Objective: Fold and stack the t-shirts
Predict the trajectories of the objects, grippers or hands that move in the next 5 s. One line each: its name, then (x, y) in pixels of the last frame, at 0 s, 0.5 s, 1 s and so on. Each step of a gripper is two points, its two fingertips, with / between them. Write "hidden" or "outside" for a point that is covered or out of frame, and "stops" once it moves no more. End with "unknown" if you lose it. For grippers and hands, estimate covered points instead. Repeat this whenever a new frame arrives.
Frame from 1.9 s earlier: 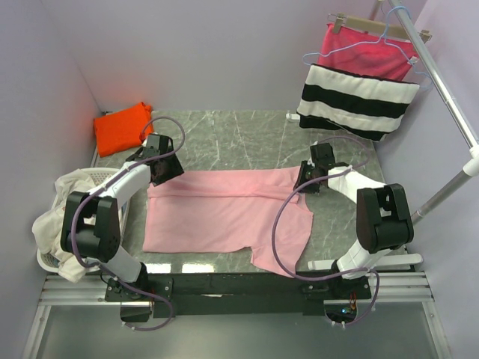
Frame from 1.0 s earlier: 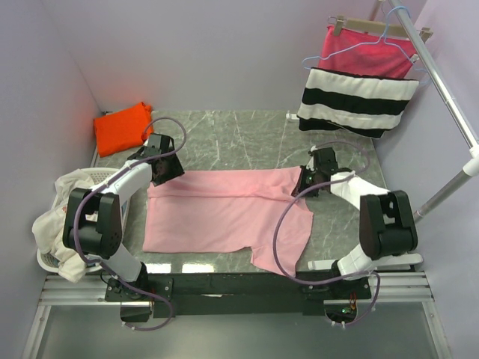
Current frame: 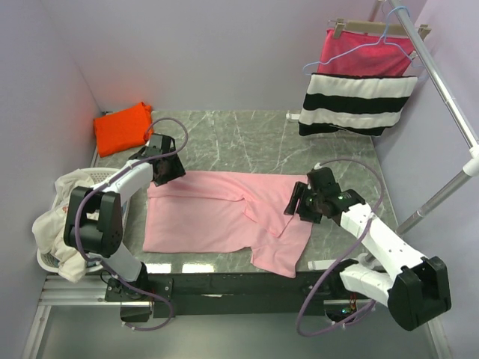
pink t-shirt: (232, 216) (232, 216) (234, 214) (234, 210) (234, 210) (234, 209) (234, 206) stops
robot's left gripper: (167, 181)/(182, 175) (164, 182)/(180, 176) (160, 193)/(176, 186) (159, 192)/(175, 186) (159, 191)/(176, 185) (159, 191)/(176, 186) (159, 189)/(176, 183) (155, 182)/(175, 171) (166, 228)/(184, 216) (162, 248)/(180, 233) (161, 249)/(177, 233)
robot's right gripper: (285, 212)/(300, 217) (283, 185)/(296, 191) (288, 172)/(300, 177) (292, 159)/(305, 164) (277, 177)/(289, 181) (280, 172)/(292, 176) (281, 159)/(295, 163) (294, 165)/(310, 170) (286, 213)/(304, 219) (292, 233)/(310, 242) (294, 247)/(309, 255)

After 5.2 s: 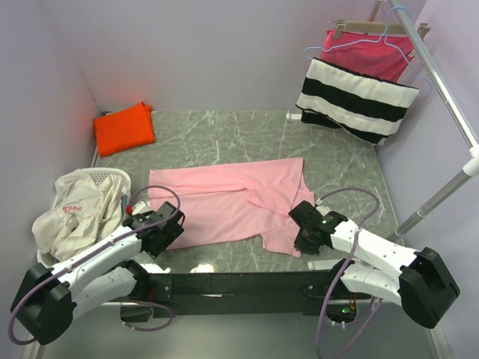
pink t-shirt: (234, 205) (234, 204) (234, 204) (234, 204) (233, 202) (232, 195) (232, 190) (232, 188) (232, 188) (233, 190) (236, 194)
robot's left gripper: (160, 249)/(176, 233) (160, 251)/(173, 238) (161, 255)/(172, 243) (166, 246)/(166, 246) (169, 240)/(169, 240) (169, 223)/(169, 223) (162, 212)/(162, 212) (152, 191)/(167, 181) (153, 184)/(170, 174) (165, 187)/(183, 180) (180, 208)/(198, 203)
robot's right gripper: (298, 249)/(300, 250) (295, 245)/(295, 245) (294, 244)/(294, 244) (293, 239)/(293, 239) (293, 221)/(293, 221) (302, 203)/(302, 203) (300, 184)/(300, 184) (290, 169)/(304, 172) (282, 167)/(296, 170) (274, 168)/(286, 171) (261, 155)/(274, 157)

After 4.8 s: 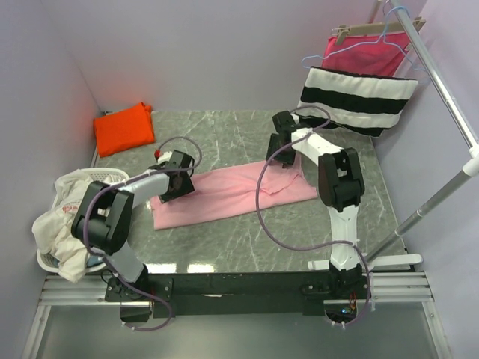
pink t-shirt: (235, 191) (237, 196) (236, 201) (235, 201) (233, 199) (229, 192) (227, 186) (231, 185) stops
robot's left gripper: (169, 200)/(187, 193) (193, 222)/(212, 218) (216, 159)/(238, 158) (259, 154)/(275, 158) (270, 162)/(282, 165) (247, 141)/(259, 142) (234, 134)/(247, 134) (217, 129)/(231, 128) (224, 109)/(238, 108) (240, 127)/(255, 129) (225, 124)/(242, 126)
robot's right gripper: (270, 164)/(283, 167) (248, 152)/(261, 152) (274, 123)/(291, 124) (285, 182)/(301, 185) (253, 207)/(268, 206) (212, 219)/(225, 215) (221, 238)/(234, 234) (241, 236)/(257, 231) (264, 185)/(281, 186) (261, 179)/(279, 180) (262, 179)/(279, 180)

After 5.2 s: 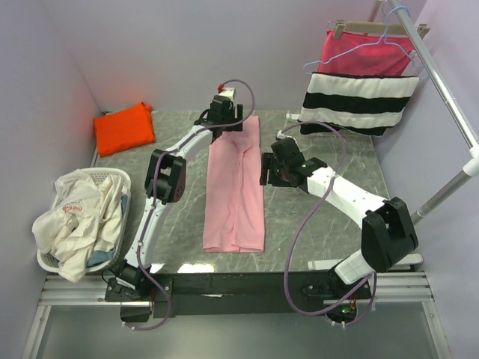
robot's left gripper: (225, 123)/(242, 125) (228, 126)/(238, 126) (232, 125)/(232, 125) (210, 131)/(225, 130) (204, 123)/(219, 120) (201, 135)/(215, 132) (201, 142)/(215, 139) stops
robot's right gripper: (261, 181)/(278, 182) (260, 182)/(276, 183) (258, 181)/(275, 182) (245, 154)/(257, 158) (237, 145)/(249, 149) (239, 143)/(251, 147) (242, 142)/(254, 147) (246, 145)/(246, 145) (239, 148)/(239, 148) (214, 152)/(222, 152) (241, 144)/(250, 145)

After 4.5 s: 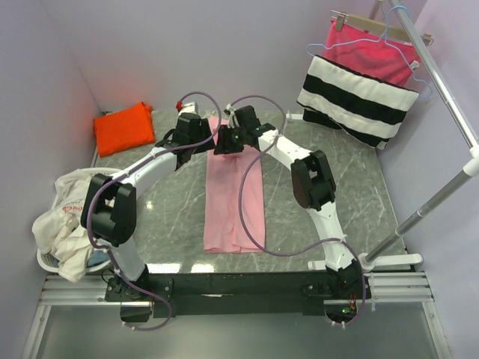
pink t-shirt: (234, 185) (234, 185) (234, 185) (234, 185) (234, 185) (234, 187) (234, 189) (234, 190) (234, 188) (234, 177) (233, 167)
robot's left gripper: (199, 144)/(213, 141) (200, 146)/(214, 142) (199, 197)/(214, 194) (197, 238)/(211, 233) (202, 246)/(217, 240) (209, 246)/(209, 246) (200, 252)/(207, 249) (202, 251)/(210, 247) (204, 248)/(204, 248) (210, 219)/(210, 219) (205, 183)/(205, 183)
robot's right gripper: (215, 154)/(223, 153) (242, 141)/(251, 142) (264, 185)/(274, 186) (259, 236)/(270, 235) (258, 244)/(269, 245) (257, 246)/(257, 246) (260, 245)/(272, 247) (258, 249)/(267, 250) (263, 249)/(263, 249) (257, 216)/(257, 216) (256, 186)/(256, 186)

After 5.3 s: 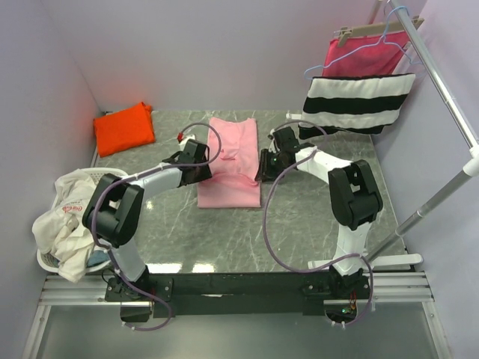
pink t-shirt: (231, 164) (230, 164) (230, 163) (230, 161) (231, 159) (231, 159) (231, 159) (231, 161) (234, 178) (235, 184) (236, 185)
robot's left gripper: (198, 177)/(208, 174) (194, 168)/(213, 162) (207, 176)/(224, 172) (207, 171)/(225, 167) (200, 159)/(219, 156) (188, 195)/(208, 191) (197, 199)/(214, 195) (211, 201)/(213, 200) (211, 222)/(211, 222) (203, 230)/(216, 227) (213, 228)/(213, 228)
robot's right gripper: (256, 179)/(261, 180) (250, 163)/(259, 164) (241, 181)/(249, 183) (244, 168)/(253, 169) (249, 156)/(259, 157) (262, 189)/(273, 190) (256, 194)/(266, 196) (255, 196)/(255, 196) (264, 217)/(264, 217) (264, 222)/(272, 225) (259, 226)/(259, 226)

